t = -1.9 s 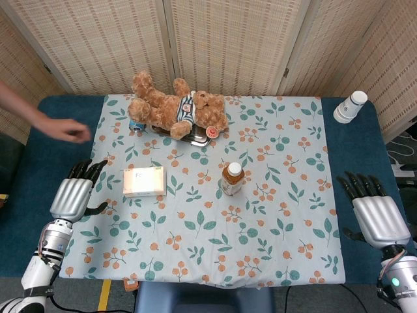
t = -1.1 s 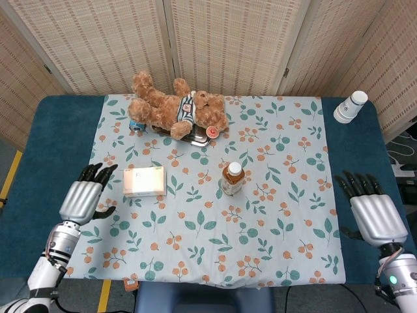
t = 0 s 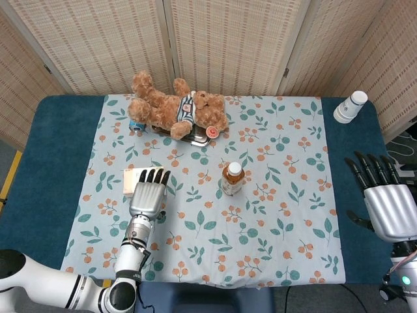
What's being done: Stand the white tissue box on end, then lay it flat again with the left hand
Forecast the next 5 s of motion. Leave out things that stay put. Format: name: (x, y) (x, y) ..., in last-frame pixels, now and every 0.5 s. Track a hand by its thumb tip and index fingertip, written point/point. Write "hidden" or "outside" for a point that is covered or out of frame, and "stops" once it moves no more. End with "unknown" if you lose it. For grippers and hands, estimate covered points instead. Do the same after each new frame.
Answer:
white tissue box: (145, 182) (145, 182) (145, 182) (145, 181) (145, 179) (153, 169) (161, 167) (158, 182) (157, 190) (156, 194) (153, 193)
left robot hand: (161, 215)/(169, 171) (164, 204)/(167, 164) (164, 199)/(168, 161) (158, 195)/(160, 157) (155, 191)/(156, 157) (163, 182)/(159, 150) (169, 181)/(158, 151) (162, 193)/(149, 164) (161, 200)/(148, 173) (160, 203)/(147, 176) (157, 203)/(142, 171)
right robot hand: (347, 211)/(345, 158) (349, 207)/(348, 155) (352, 206)/(351, 153) (349, 208)/(348, 155) (348, 209)/(347, 156) (348, 210)/(346, 158) (346, 212)/(342, 161) (343, 215)/(339, 164) stops

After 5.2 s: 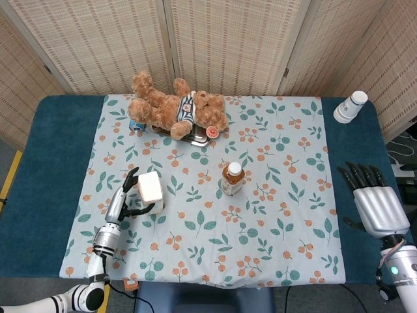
left robot hand: (154, 203)/(139, 168) (155, 207)/(139, 168) (155, 203)/(139, 163) (158, 201)/(145, 157) (152, 200)/(153, 154) (146, 210)/(153, 164) (146, 212)/(151, 166) (146, 210)/(149, 166) (147, 209)/(149, 166) (149, 209)/(151, 165) (146, 209)/(147, 169)
right robot hand: (343, 218)/(338, 167) (343, 218)/(338, 166) (344, 218)/(339, 166) (345, 217)/(341, 164) (347, 215)/(344, 162) (348, 215)/(345, 164) (348, 215)/(346, 165) stops

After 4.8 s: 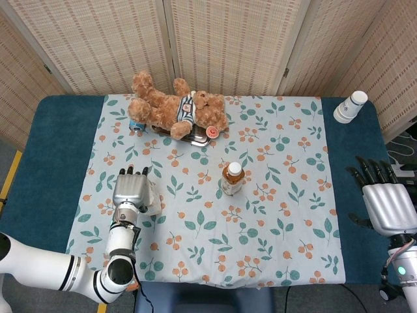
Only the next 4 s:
white tissue box: (145, 195) (145, 196) (169, 182) (172, 177) (171, 186) (170, 192) (168, 194) stops
left robot hand: (147, 209)/(147, 167) (145, 209)/(147, 173) (164, 194)/(161, 164) (162, 191)/(157, 163) (161, 200)/(156, 173) (159, 206)/(155, 180) (158, 209)/(153, 180) (157, 209)/(149, 169) (155, 202)/(146, 158)

